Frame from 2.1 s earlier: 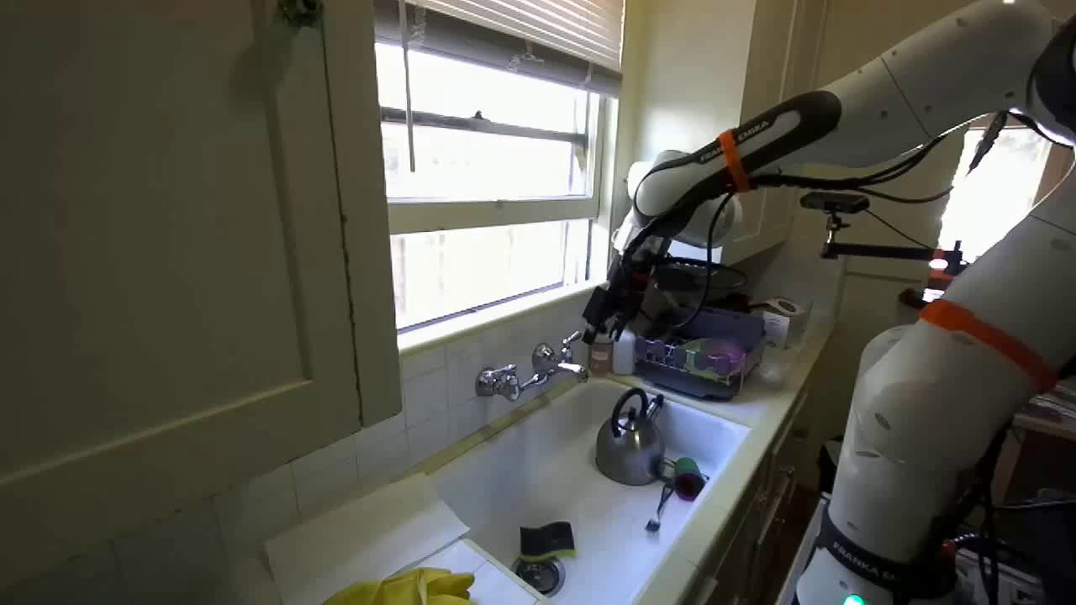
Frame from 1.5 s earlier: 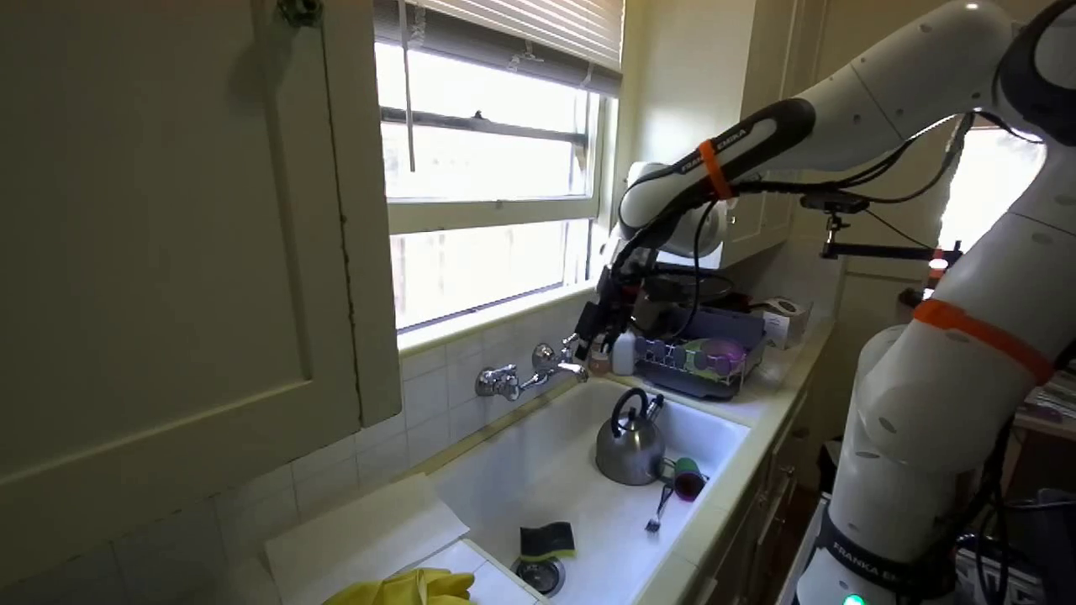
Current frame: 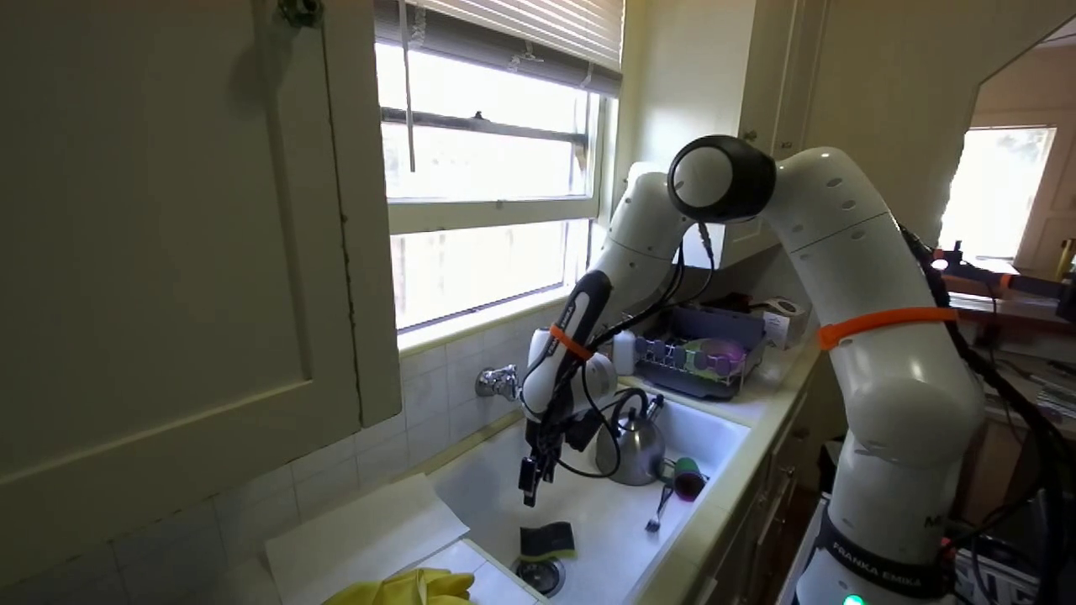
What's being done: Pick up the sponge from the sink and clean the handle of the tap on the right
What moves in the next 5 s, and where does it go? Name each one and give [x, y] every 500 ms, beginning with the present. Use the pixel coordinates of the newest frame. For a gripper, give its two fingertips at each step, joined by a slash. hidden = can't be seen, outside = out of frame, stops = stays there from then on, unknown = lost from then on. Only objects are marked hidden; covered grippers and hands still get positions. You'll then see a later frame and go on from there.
yellow and dark green sponge: [546, 541] [546, 541] [546, 541] [546, 541] [546, 541] [546, 541] [546, 539] [546, 535] [544, 527] [539, 522] [535, 512]
gripper: [546, 481]/[530, 503] [543, 479]/[527, 502] [554, 507]/[539, 533] [551, 510]/[539, 539] [541, 519]/[532, 551] [540, 526]/[534, 555] [540, 527]/[534, 558] [540, 533]/[537, 549] [539, 532]/[538, 539] [531, 528]/[530, 534] [527, 512]/[525, 521]

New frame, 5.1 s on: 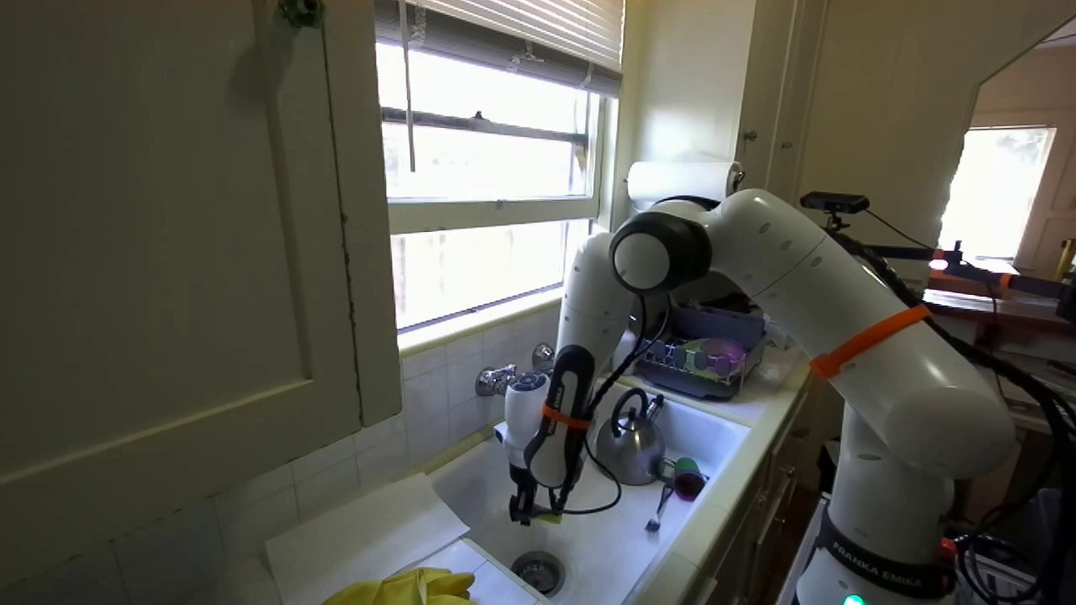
yellow and dark green sponge: [535, 511] [526, 533] [519, 539] [519, 539] [519, 539] [519, 534] [519, 529] [514, 514] [514, 488] [526, 453] [537, 432]
gripper: [527, 510]/[525, 523] [531, 514]/[524, 545] [535, 523]/[528, 555] [529, 518]/[520, 550] [524, 529]/[518, 551] [522, 532]/[520, 539] [520, 529]/[519, 535] [517, 513]/[515, 518] [516, 486]/[514, 491] [528, 450]/[528, 455] [537, 428]/[537, 432]

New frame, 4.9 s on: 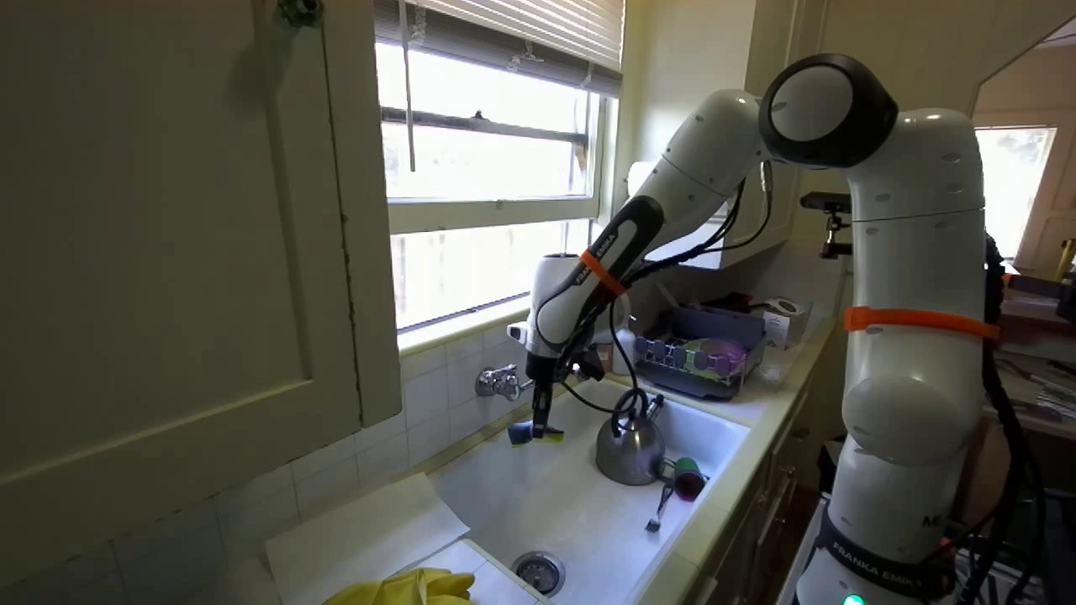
yellow and dark green sponge: [536, 434] [538, 427] [555, 435] [550, 456] [553, 476] [564, 474] [585, 446] [586, 391] [587, 363] [587, 357] [598, 334]
gripper: [538, 432]/[537, 436] [539, 424]/[539, 428] [558, 435]/[558, 436] [554, 452]/[555, 454] [556, 475]/[556, 477] [564, 475]/[565, 478] [594, 447]/[594, 449] [594, 394]/[593, 396] [592, 359]/[589, 361] [591, 359]/[588, 361] [606, 331]/[602, 332]

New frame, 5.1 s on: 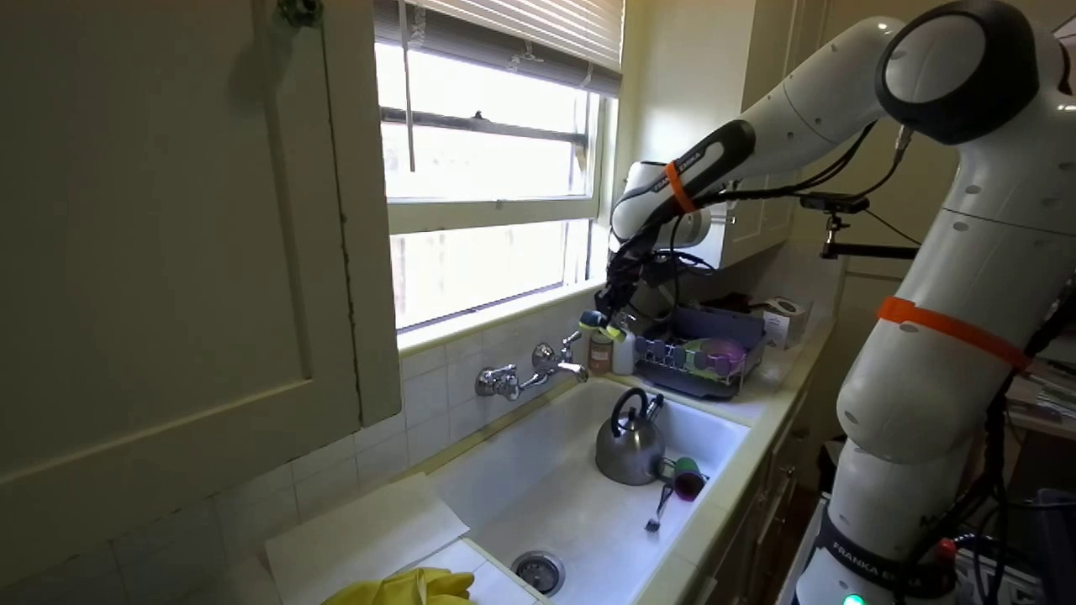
yellow and dark green sponge: [602, 326] [594, 329] [583, 333] [574, 335] [574, 336] [576, 335] [571, 336] [577, 335] [574, 335] [567, 336] [578, 333]
gripper: [608, 326]/[604, 328] [599, 328]/[596, 330] [587, 332]/[584, 334] [578, 334]/[575, 337] [581, 335]/[577, 337] [583, 335]/[580, 337] [575, 336]/[572, 338] [585, 335]/[581, 336] [580, 334]/[577, 336] [573, 335]/[570, 337] [584, 333]/[581, 335]

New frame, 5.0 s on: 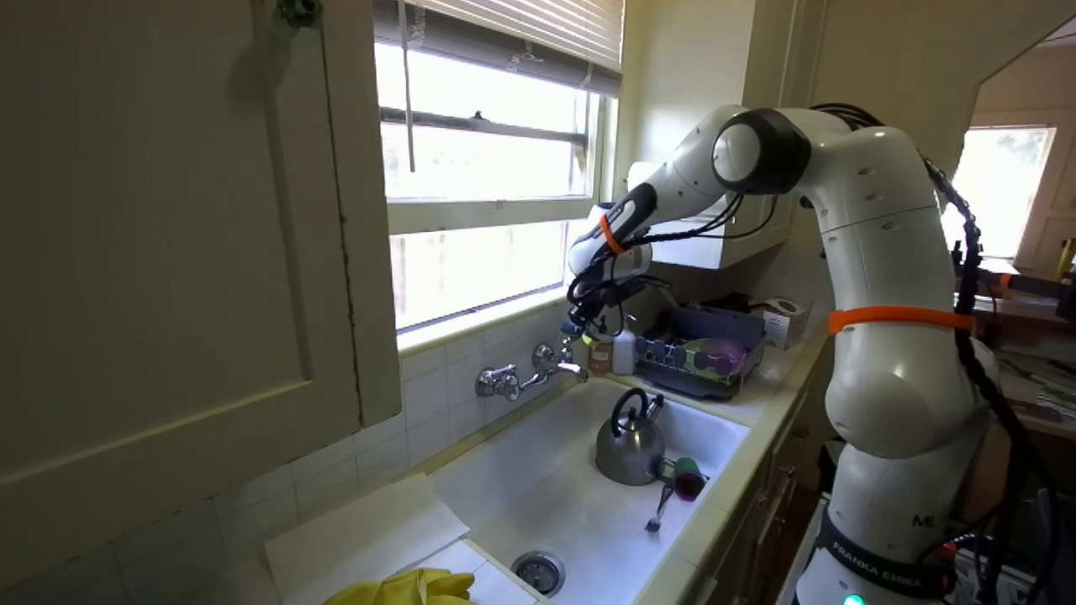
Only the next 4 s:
yellow and dark green sponge: [578, 333] [570, 336] [567, 336] [581, 335] [590, 337] [600, 368] [611, 408] [617, 448] [613, 486]
gripper: [584, 333]/[581, 335] [577, 335]/[574, 337] [573, 336]/[569, 338] [587, 334]/[584, 336] [597, 336]/[594, 338] [604, 349]/[601, 352] [611, 360]/[607, 363] [619, 353]/[604, 366] [622, 350]/[604, 366]

